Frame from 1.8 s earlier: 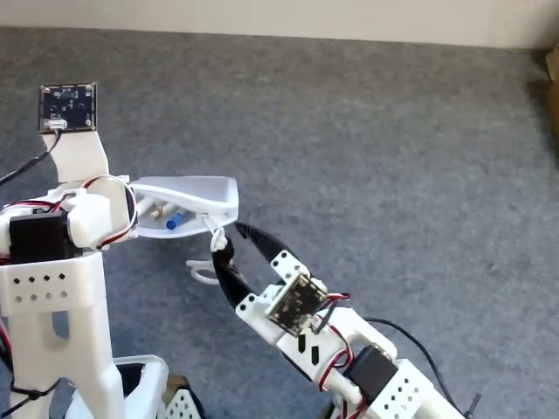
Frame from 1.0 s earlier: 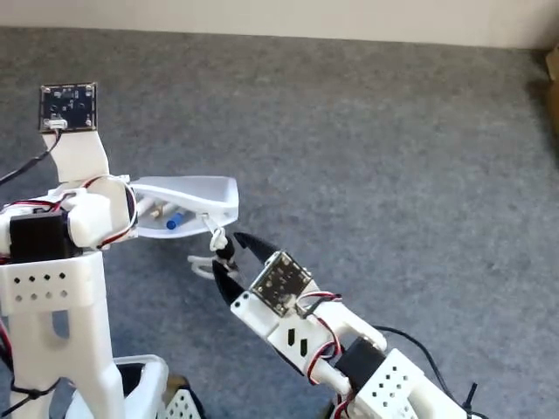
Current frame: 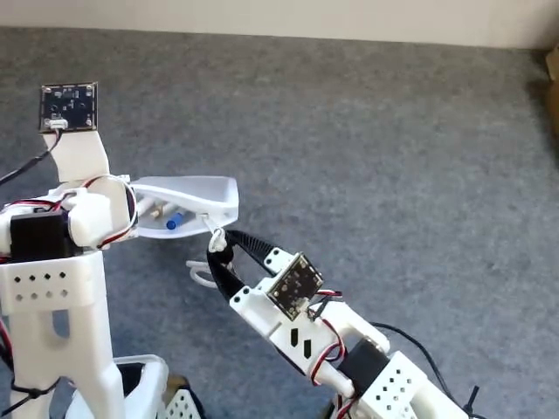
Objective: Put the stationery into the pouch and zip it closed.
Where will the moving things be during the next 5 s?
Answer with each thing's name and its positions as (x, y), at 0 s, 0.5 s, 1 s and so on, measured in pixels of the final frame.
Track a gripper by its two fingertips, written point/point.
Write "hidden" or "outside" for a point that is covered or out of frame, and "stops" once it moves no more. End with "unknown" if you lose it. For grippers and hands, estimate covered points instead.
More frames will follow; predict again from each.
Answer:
translucent white zipper pouch: (175, 207) (176, 209) (185, 204) (206, 191) (257, 190) (312, 206) (332, 223) (337, 238) (341, 244) (306, 227) (246, 199)
left gripper: (119, 197)/(125, 199) (121, 197)/(127, 199) (129, 189)/(136, 191) (169, 175)/(176, 177) (240, 169)/(247, 173) (289, 178)/(299, 186) (292, 189)/(314, 207) (286, 199)/(324, 230) (226, 188)/(290, 227) (139, 188)/(220, 212) (58, 203)/(146, 201)
right gripper: (208, 250)/(225, 230) (210, 258)/(224, 243) (221, 277)/(233, 261) (233, 284)/(244, 268) (241, 290)/(253, 272) (243, 291)/(257, 271) (244, 290)/(257, 270) (244, 290)/(257, 270) (247, 281)/(260, 262) (229, 237)/(243, 219) (197, 173)/(212, 156)

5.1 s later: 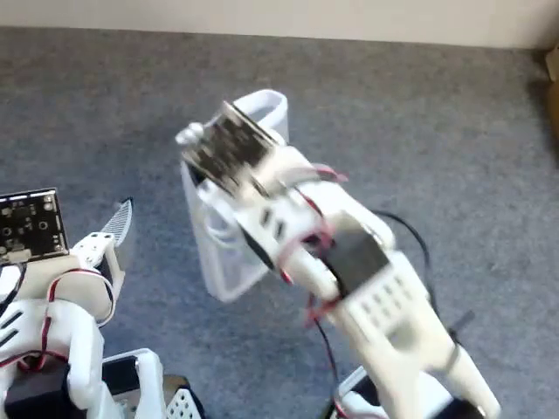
translucent white zipper pouch: (234, 194) (193, 191) (193, 195) (203, 201) (218, 195) (233, 189) (231, 186) (226, 180) (232, 182) (234, 184) (236, 185)
left gripper: (42, 206)/(131, 199) (42, 207)/(132, 200) (59, 219)/(148, 217) (81, 234)/(169, 237) (109, 199)/(185, 214) (136, 163)/(201, 191) (140, 189)/(216, 219) (158, 209)/(235, 232) (170, 207)/(244, 226) (177, 211)/(250, 231) (184, 212)/(255, 233)
right gripper: (190, 161)/(205, 144) (177, 156)/(191, 139) (189, 174)/(203, 158) (208, 199)/(222, 183) (208, 215)/(222, 198) (209, 231)/(223, 213) (220, 211)/(234, 194) (220, 193)/(234, 177) (220, 194)/(234, 179) (217, 193)/(231, 178) (209, 191)/(223, 175)

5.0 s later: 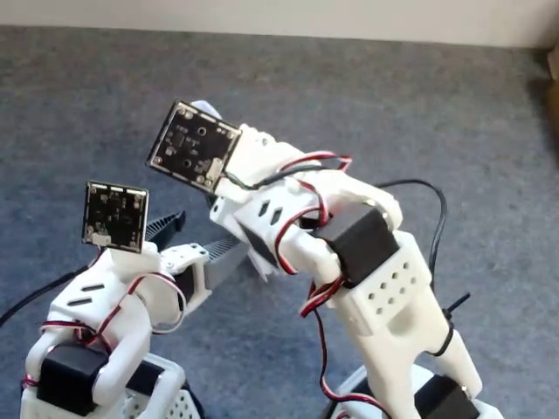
translucent white zipper pouch: (236, 185) (232, 184) (228, 184) (224, 183) (215, 181) (204, 179) (202, 182) (199, 185) (197, 188) (199, 187) (202, 185)
left gripper: (184, 212)/(255, 233) (174, 212)/(248, 232) (164, 211)/(242, 230) (164, 208)/(241, 226) (161, 201)/(228, 210) (148, 195)/(204, 196) (162, 193)/(210, 206) (162, 193)/(193, 197) (161, 194)/(176, 188) (165, 195)/(180, 191) (169, 197)/(184, 194)
right gripper: (209, 191)/(223, 175) (214, 187)/(228, 172) (219, 183)/(233, 168) (219, 181)/(233, 166) (213, 184)/(227, 169) (211, 193)/(225, 178) (211, 205)/(225, 190) (200, 170)/(213, 158) (190, 134)/(201, 125) (201, 122)/(213, 113) (213, 110)/(225, 101)

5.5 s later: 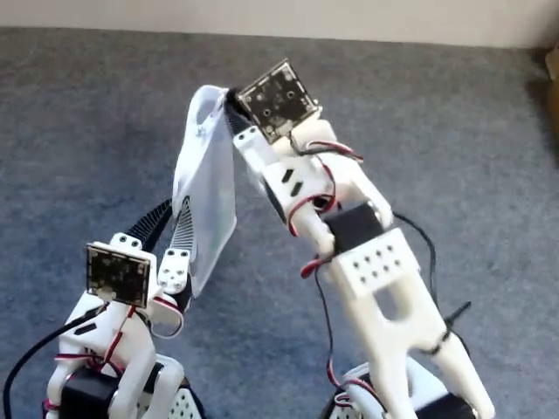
translucent white zipper pouch: (204, 184) (228, 179) (224, 199) (219, 209) (221, 215) (221, 219) stops
left gripper: (173, 198)/(188, 196) (167, 203)/(206, 207) (170, 205)/(218, 213) (201, 218)/(218, 223) (210, 225)/(220, 231) (211, 232)/(219, 238) (212, 234)/(220, 240) stops
right gripper: (225, 98)/(237, 89) (287, 139)/(301, 131) (272, 183)/(286, 173) (266, 199)/(283, 188) (265, 174)/(281, 164) (337, 148)/(350, 145) (337, 183)/(358, 167) (313, 232)/(348, 198) (289, 282)/(337, 230) (268, 213)/(318, 171) (265, 196)/(298, 169)

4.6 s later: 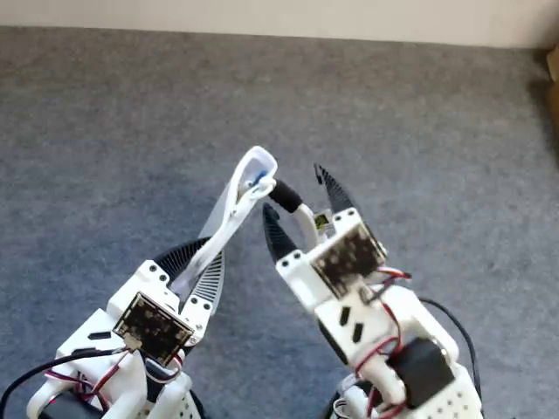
right gripper: (266, 203)/(315, 163) (265, 195)/(295, 170) (268, 186)/(282, 173) (297, 167)/(311, 156) (313, 165)/(331, 153) (293, 195)/(326, 171) (262, 207)/(300, 171) (257, 198)/(279, 172) (270, 192)/(283, 179) (303, 153)/(319, 142) (315, 164)/(337, 145)

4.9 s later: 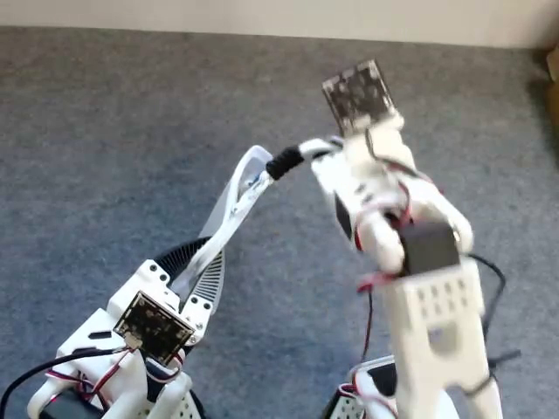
translucent white zipper pouch: (223, 220) (223, 220) (223, 220) (223, 220) (223, 210) (223, 201) (235, 216) (242, 229) (245, 236) stops
left gripper: (215, 237)/(223, 243) (215, 237)/(223, 243) (215, 237)/(223, 243) (215, 237)/(223, 243) (210, 233)/(220, 241) (207, 228)/(218, 238) (215, 238)/(235, 256) (228, 250)/(241, 266) (237, 258)/(243, 270) stops
right gripper: (317, 153)/(335, 139) (300, 235)/(356, 186) (245, 218)/(285, 172) (256, 201)/(275, 181) (263, 163)/(276, 150) (268, 140)/(282, 127) (287, 179)/(300, 167) (294, 229)/(307, 217) (292, 258)/(306, 246) (286, 256)/(299, 242) (279, 253)/(293, 239)

